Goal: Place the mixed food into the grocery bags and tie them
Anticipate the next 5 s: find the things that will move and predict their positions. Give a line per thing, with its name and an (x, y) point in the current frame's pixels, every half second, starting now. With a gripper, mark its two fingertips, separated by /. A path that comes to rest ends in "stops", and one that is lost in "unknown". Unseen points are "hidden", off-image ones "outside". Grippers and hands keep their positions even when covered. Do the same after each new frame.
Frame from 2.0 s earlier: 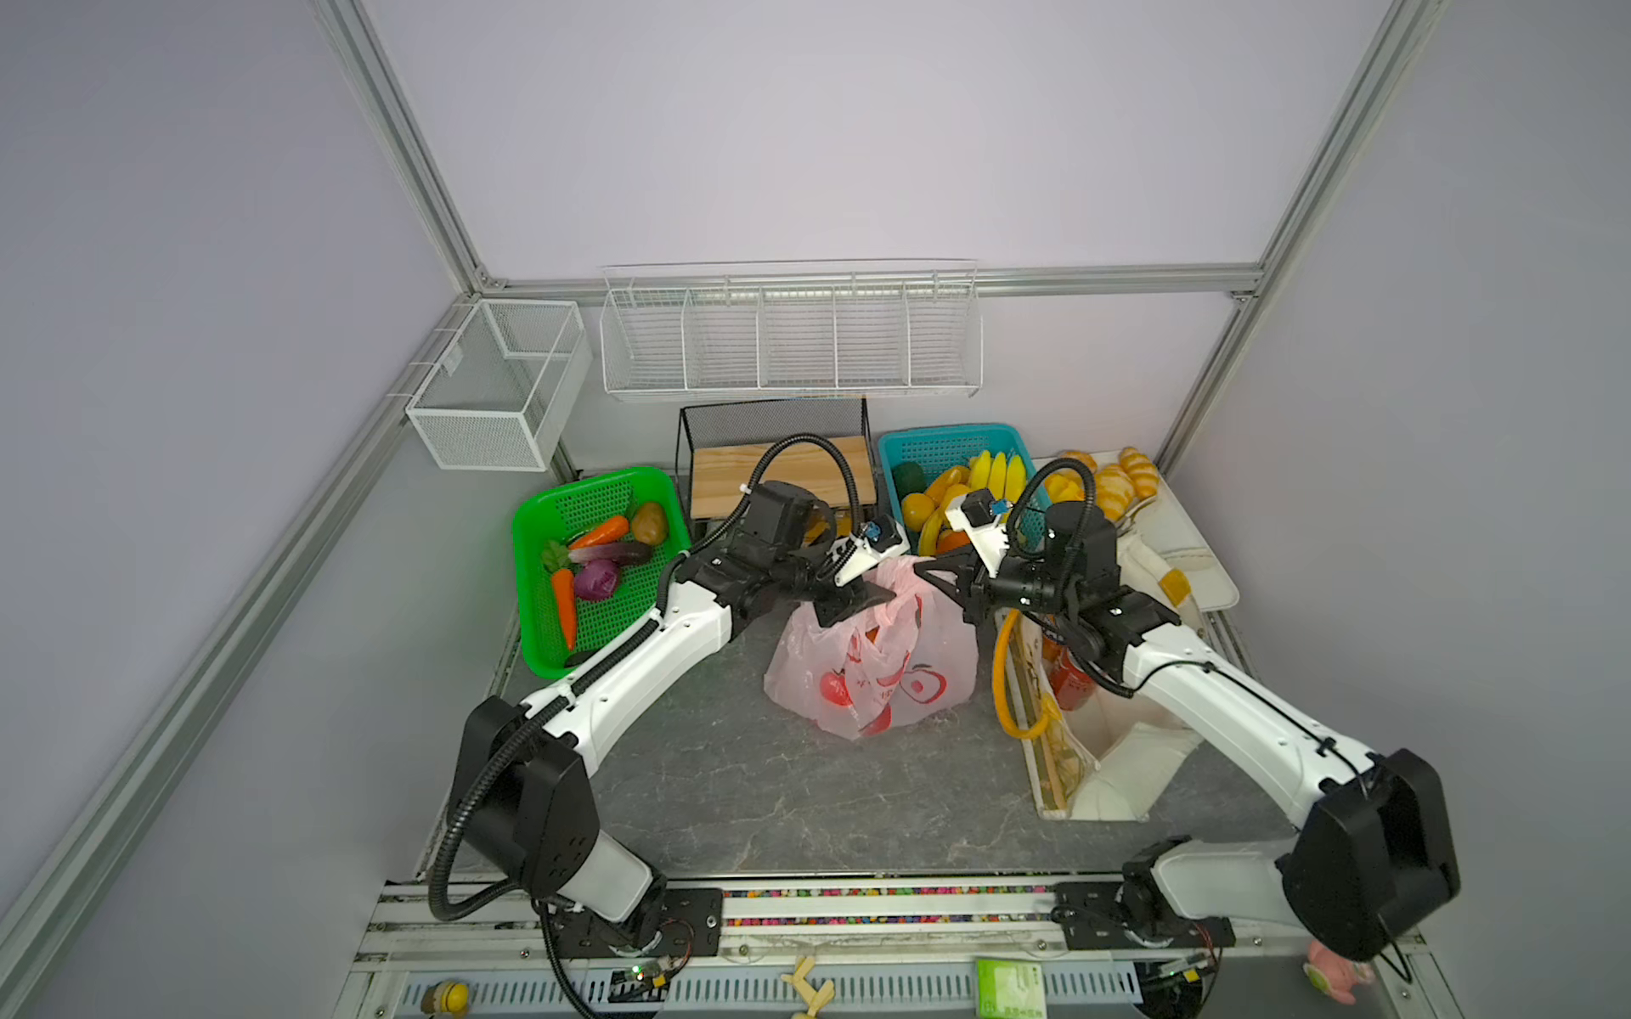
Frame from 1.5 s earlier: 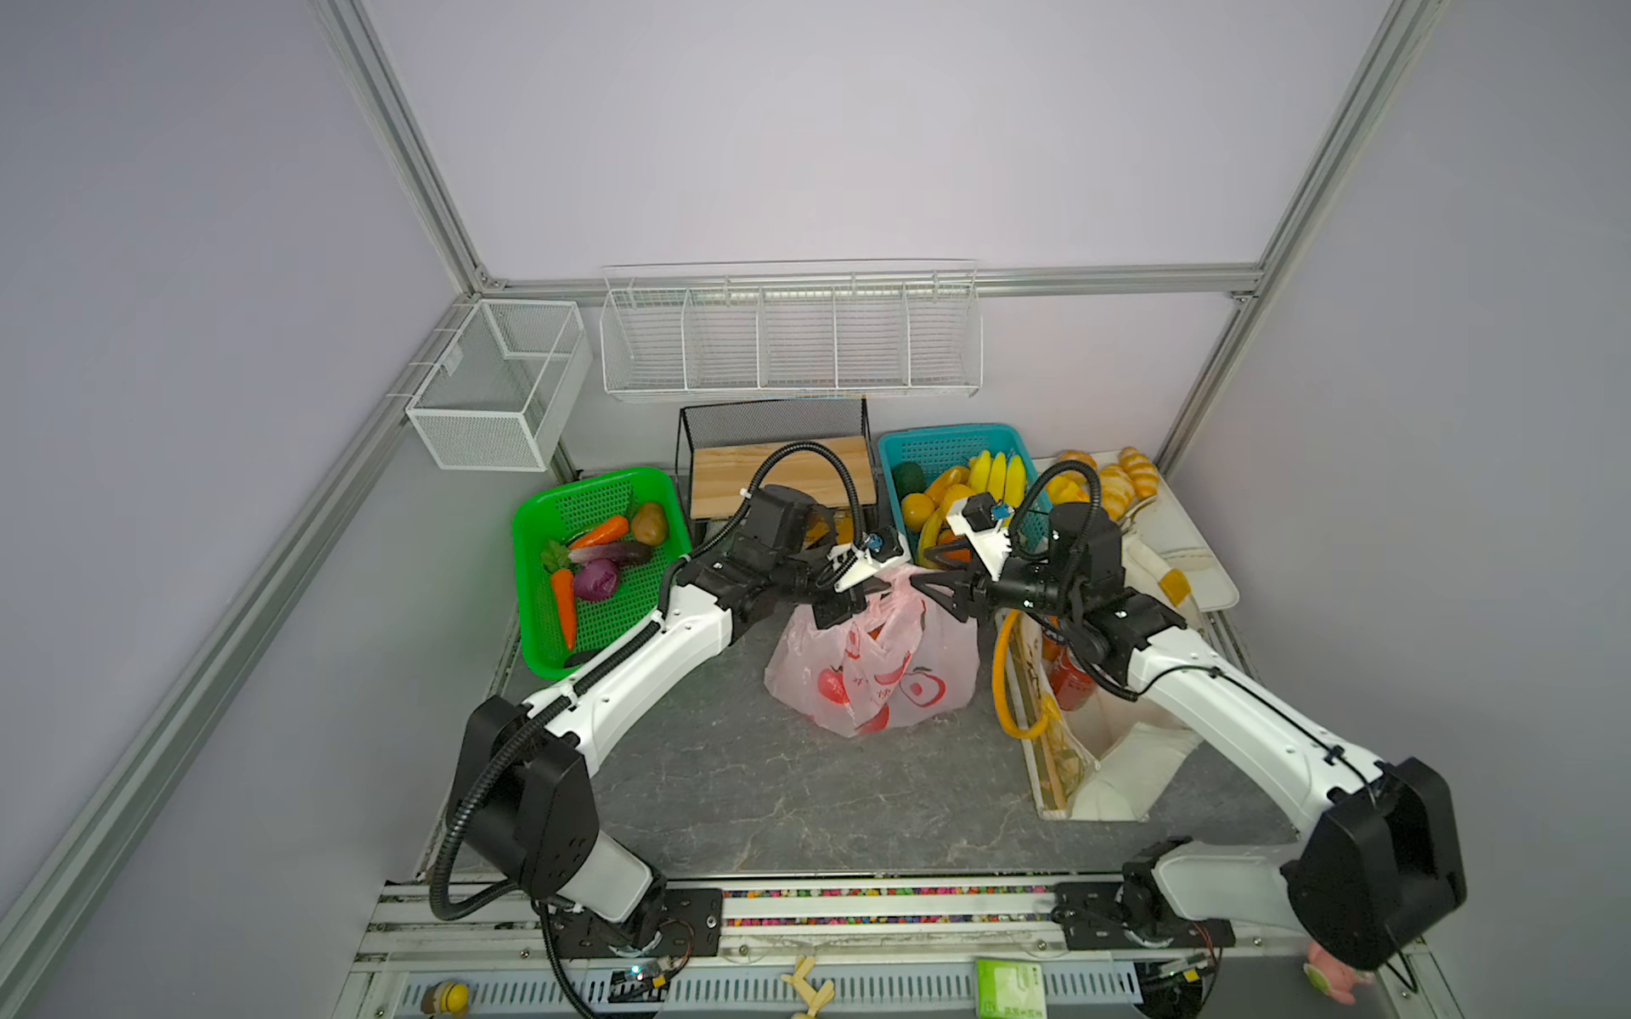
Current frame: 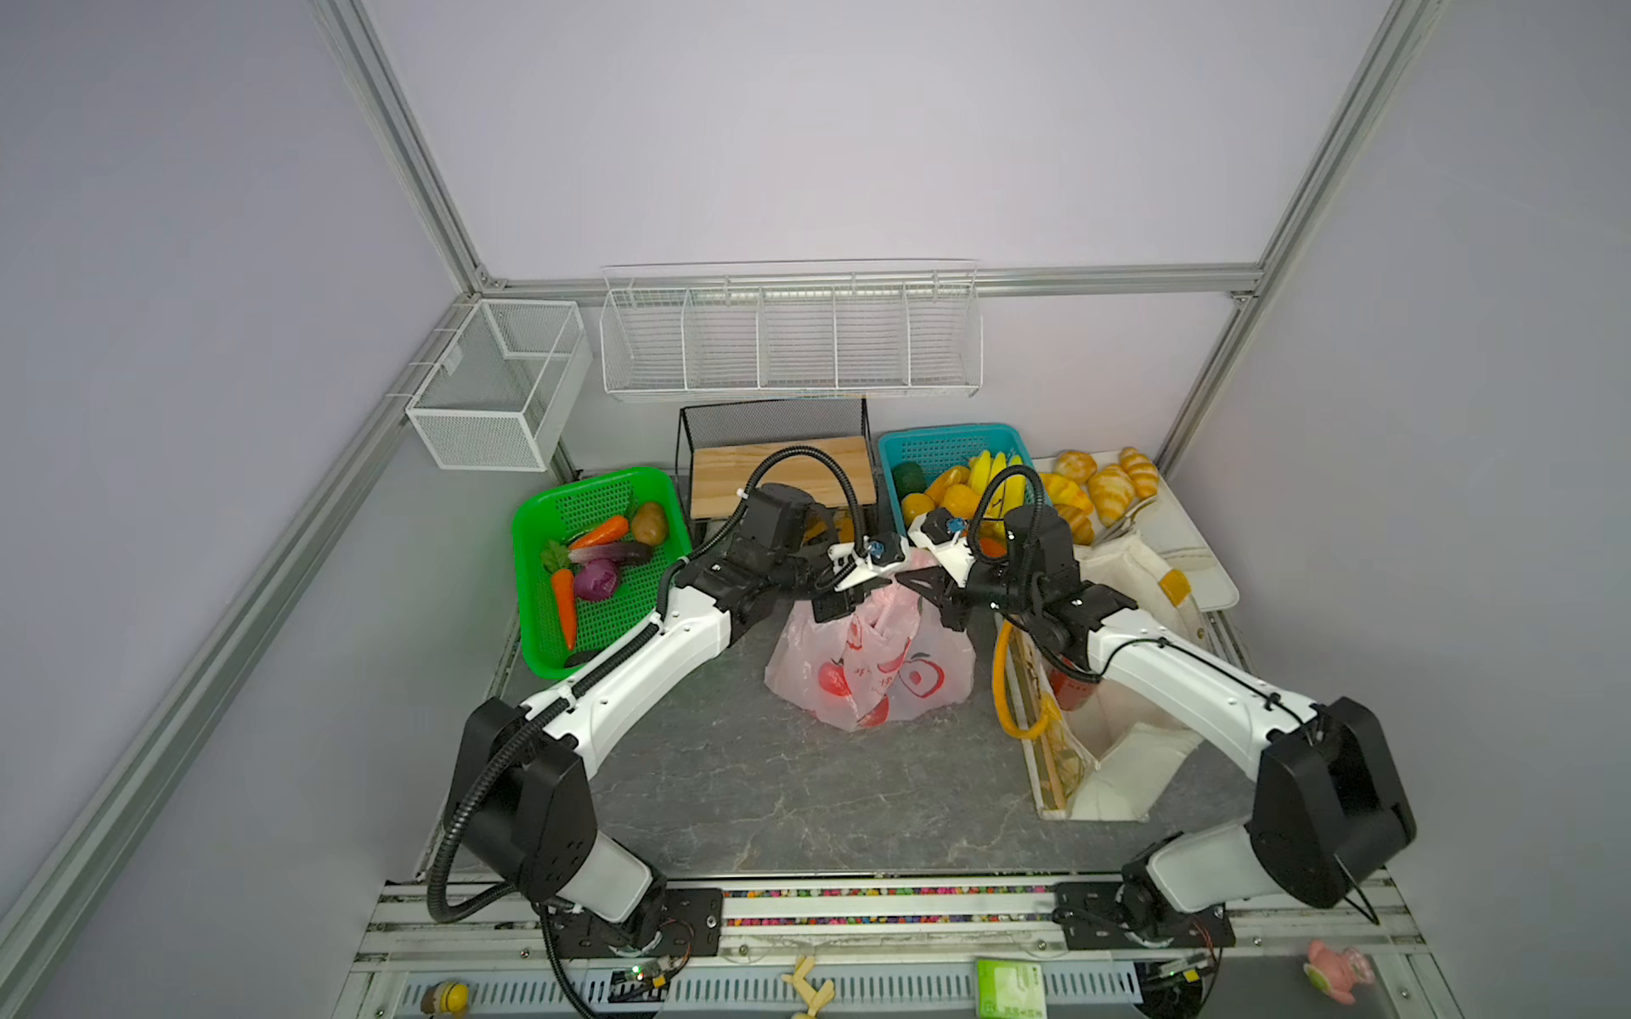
robot's left gripper: (886, 571)/(889, 582) (861, 565)/(873, 593) (866, 573)/(867, 575) (872, 562)/(873, 563) (901, 588)/(902, 589) (917, 604)/(933, 612) (857, 580)/(887, 598) (862, 600)/(867, 605) (873, 610)/(884, 632) (884, 604)/(898, 640) (888, 590)/(899, 608)

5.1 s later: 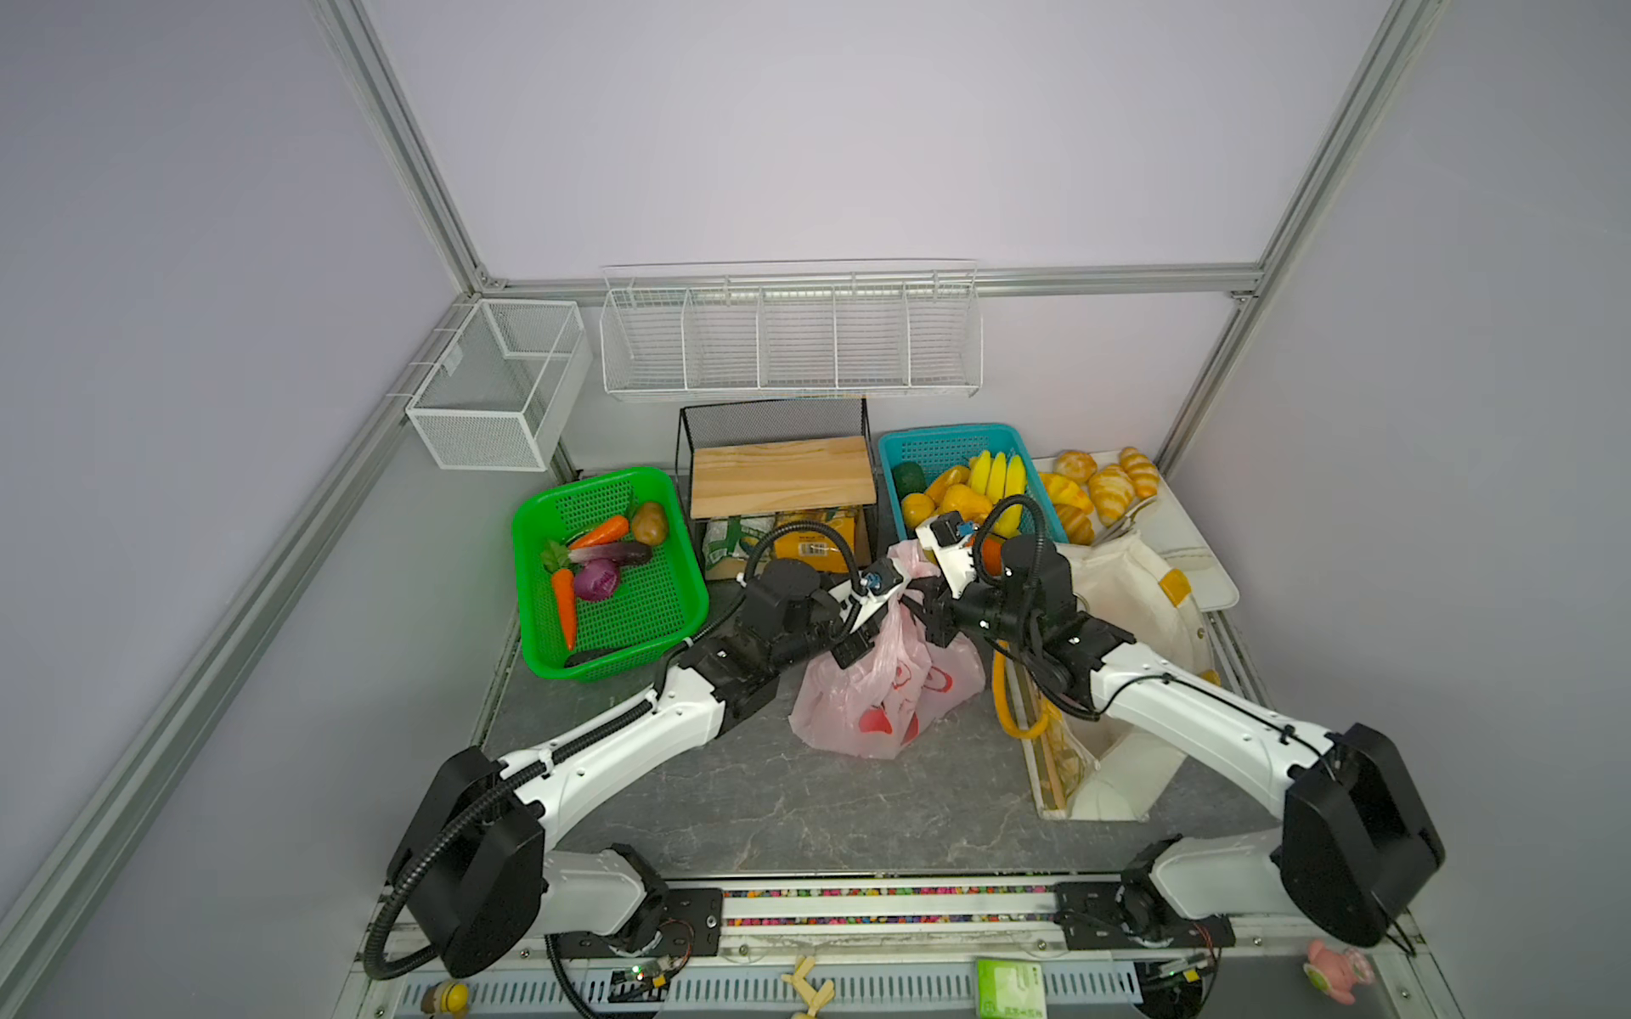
robot's left gripper: (888, 591)/(896, 603) (883, 597)/(884, 599) (875, 604)/(876, 606) (865, 603)/(866, 604) (863, 603)/(864, 605) (865, 602)/(866, 603) (866, 602)/(867, 603) (866, 602)/(867, 604) (858, 597)/(859, 598) (832, 580)/(833, 581) (749, 582)/(750, 583)
robot's right gripper: (891, 583)/(891, 582) (889, 587)/(890, 586) (888, 591)/(893, 587) (897, 597)/(916, 577) (940, 611)/(969, 581) (913, 636)/(928, 620) (908, 602)/(925, 589) (921, 597)/(922, 596) (944, 625)/(945, 624) (956, 639)/(957, 639) (964, 648)/(965, 648)

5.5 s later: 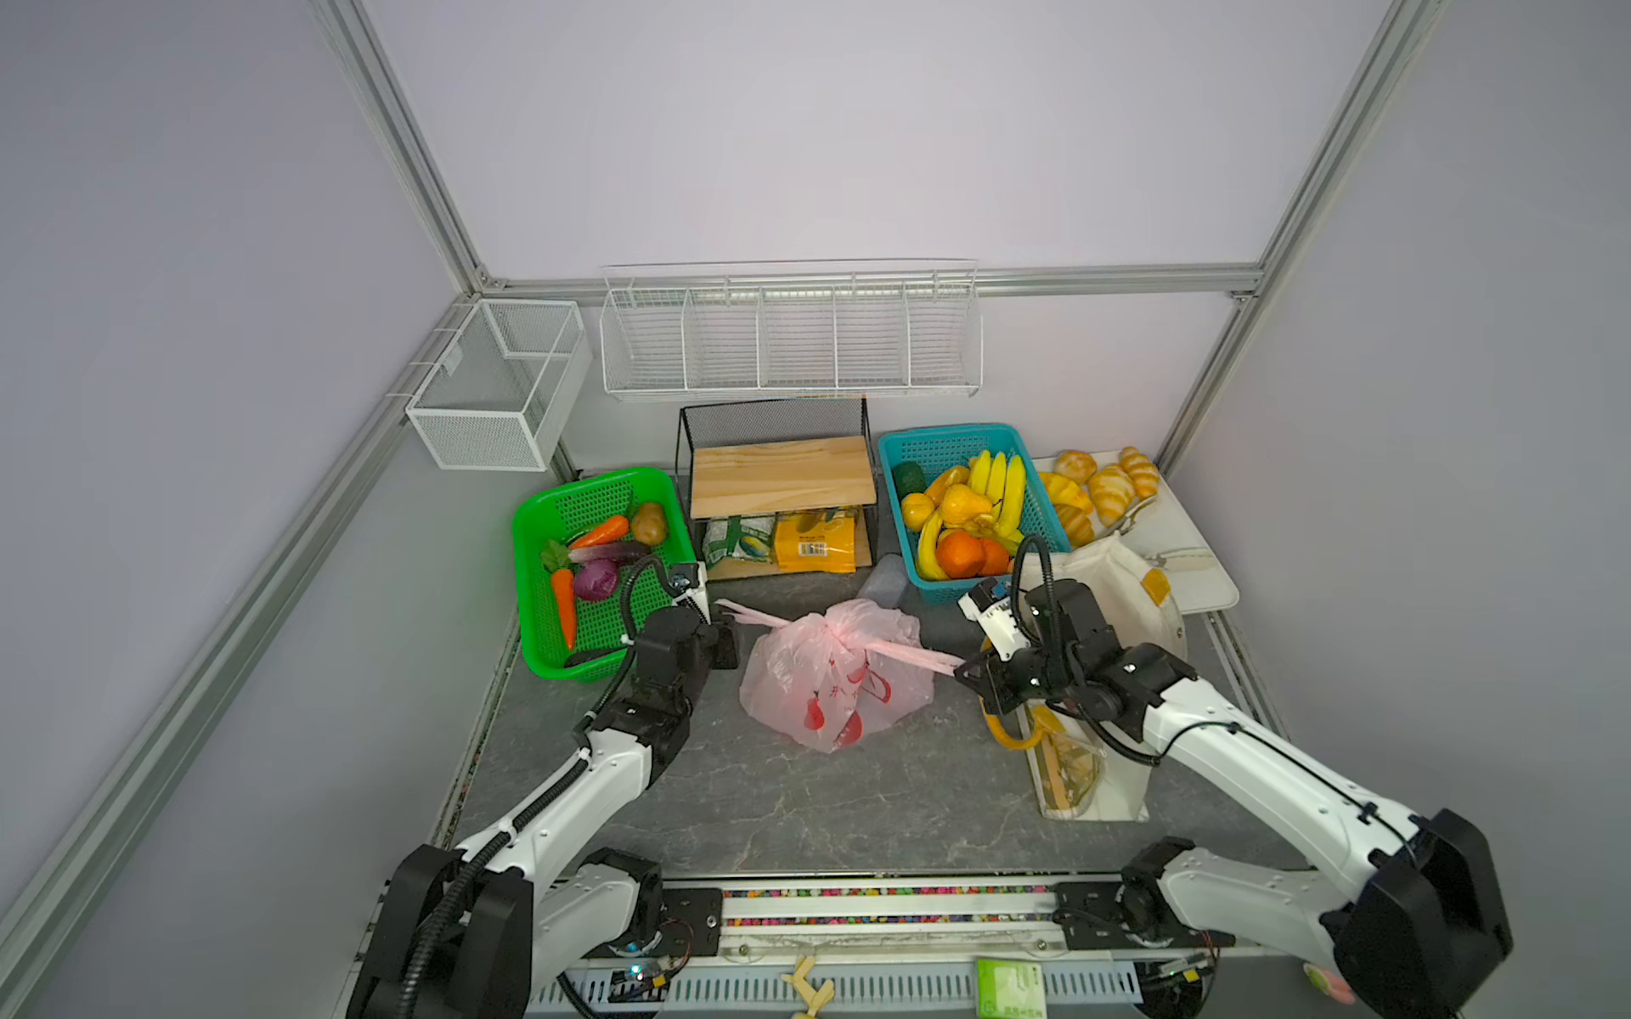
pink plastic bag: (836, 673) (836, 673) (834, 673) (833, 673) (833, 677) (847, 673) (906, 580) (1079, 566) (1103, 623) (1106, 646) (1099, 661)
robot's left gripper: (714, 605)/(715, 605) (714, 601)/(716, 601) (694, 580)/(728, 577) (653, 580)/(709, 563) (651, 586)/(708, 569) (689, 584)/(739, 573) (711, 568)/(751, 561) (865, 579)/(907, 584) (957, 571)/(997, 581) (997, 569)/(1031, 582) (1023, 575)/(1029, 578)
robot's right gripper: (958, 667)/(959, 666) (957, 664)/(958, 663) (921, 661)/(953, 621) (832, 639)/(850, 585) (821, 658)/(828, 623) (847, 637)/(849, 632) (943, 544)/(946, 542) (1118, 541)/(1121, 541) (1140, 601)/(1141, 601) (1157, 625)/(1158, 625) (1137, 627)/(1138, 627)

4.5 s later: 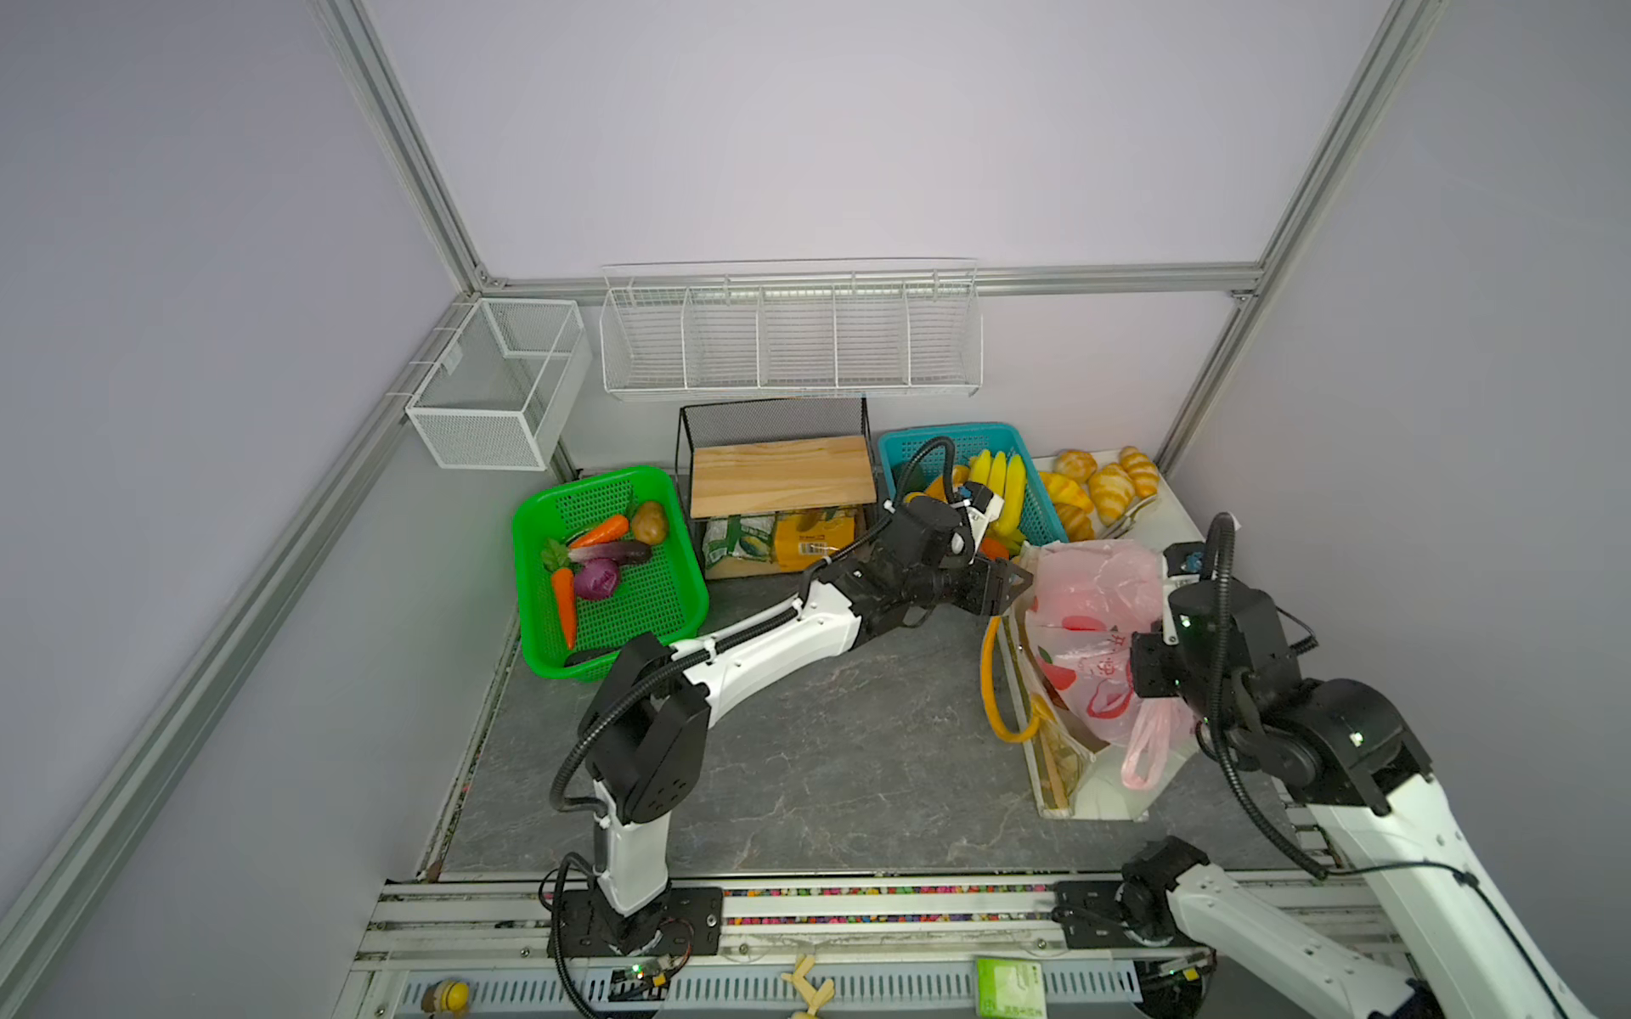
pink plastic bag: (1106, 647) (1098, 662) (1093, 665) (1096, 665) (1098, 665) (1050, 660) (979, 665) (928, 667) (920, 665) (909, 663) (906, 662)
white tote bag with yellow handles: (1098, 683) (1098, 683) (1098, 683) (1101, 683) (1101, 683) (1060, 685) (986, 693) (940, 690) (928, 688) (919, 686) (915, 684)
robot's left gripper: (997, 569)/(1031, 582) (1023, 575)/(1029, 578) (1033, 579)/(1034, 579) (1039, 576)/(1040, 576) (1036, 577)/(1037, 578) (982, 578)/(983, 578) (898, 584)/(899, 584) (852, 575)/(853, 575) (837, 569)/(838, 569) stops
robot's right gripper: (1157, 625)/(1158, 625) (1137, 627)/(1138, 627) (1098, 652)/(1100, 652) (1087, 656)/(1091, 657) (1095, 619)/(1128, 623) (1061, 608)/(1101, 605) (1002, 608)/(1041, 593) (924, 615)/(947, 601) (896, 639)/(923, 620) (942, 640)/(966, 619) (930, 654)/(936, 649)

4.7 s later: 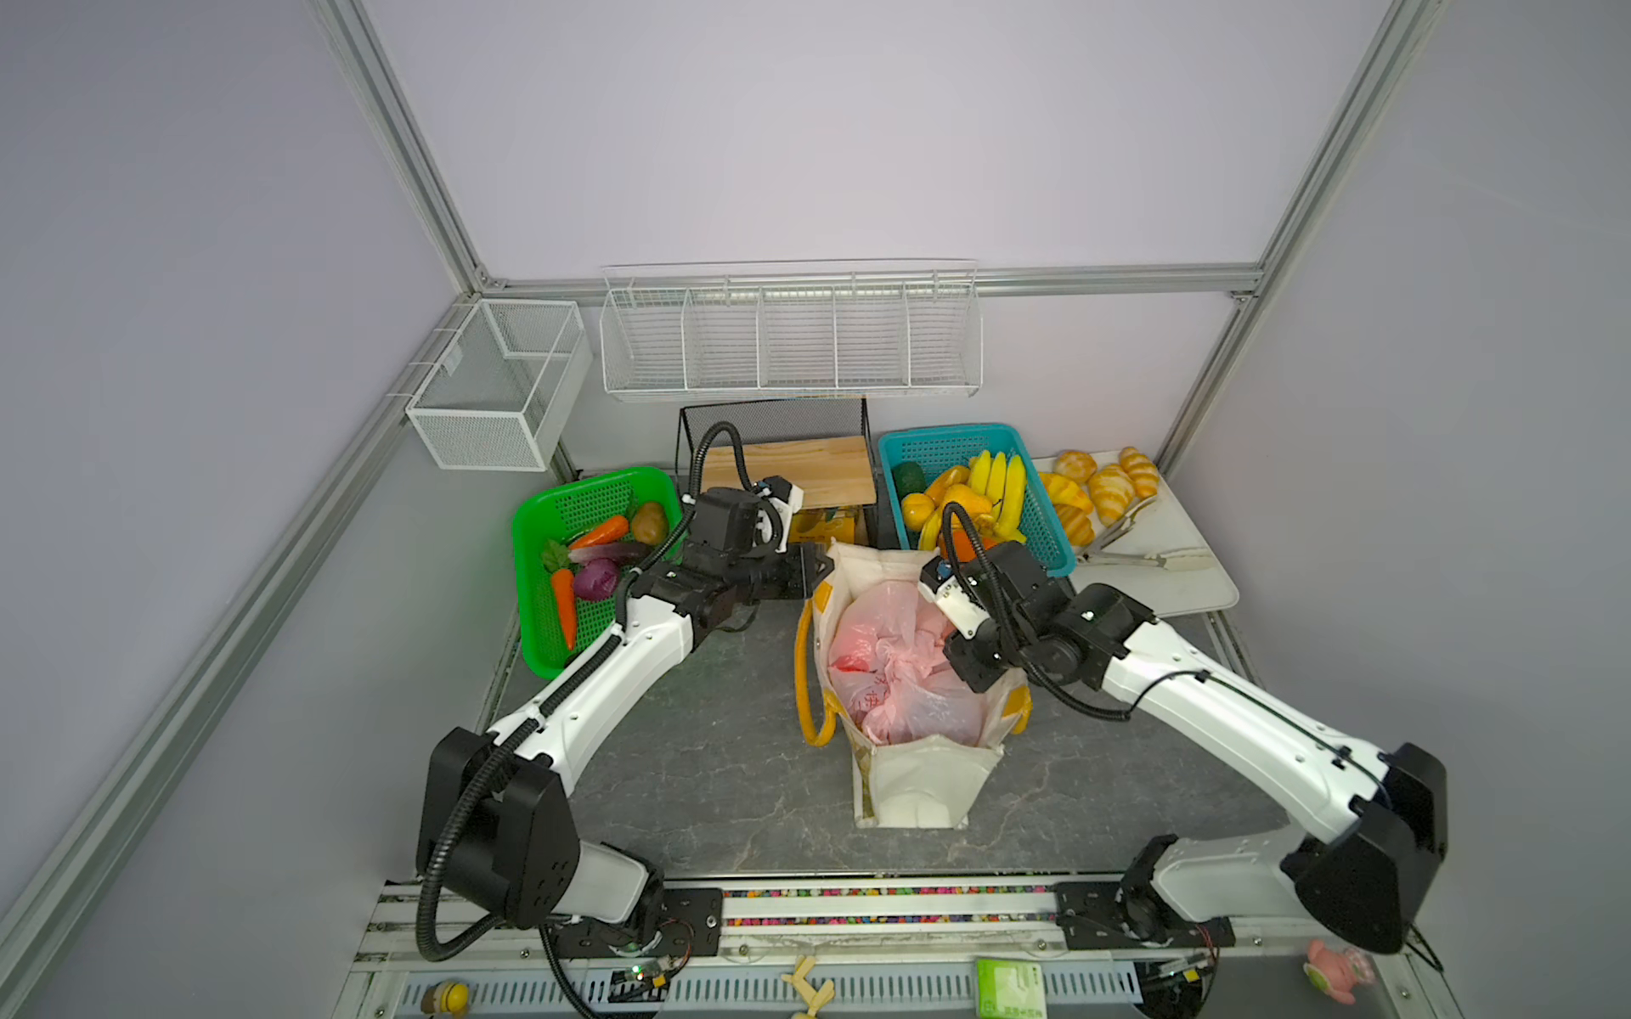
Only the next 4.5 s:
robot's left gripper: (829, 565)/(830, 565) (827, 564)/(828, 564) (793, 538)/(826, 538) (644, 571)/(713, 558) (603, 613)/(670, 596) (612, 609)/(676, 595) (617, 595)/(680, 584) stops
robot's right gripper: (945, 646)/(956, 637) (920, 661)/(932, 651) (960, 604)/(1014, 569) (1086, 576)/(1151, 581) (1072, 596)/(1130, 601) stops

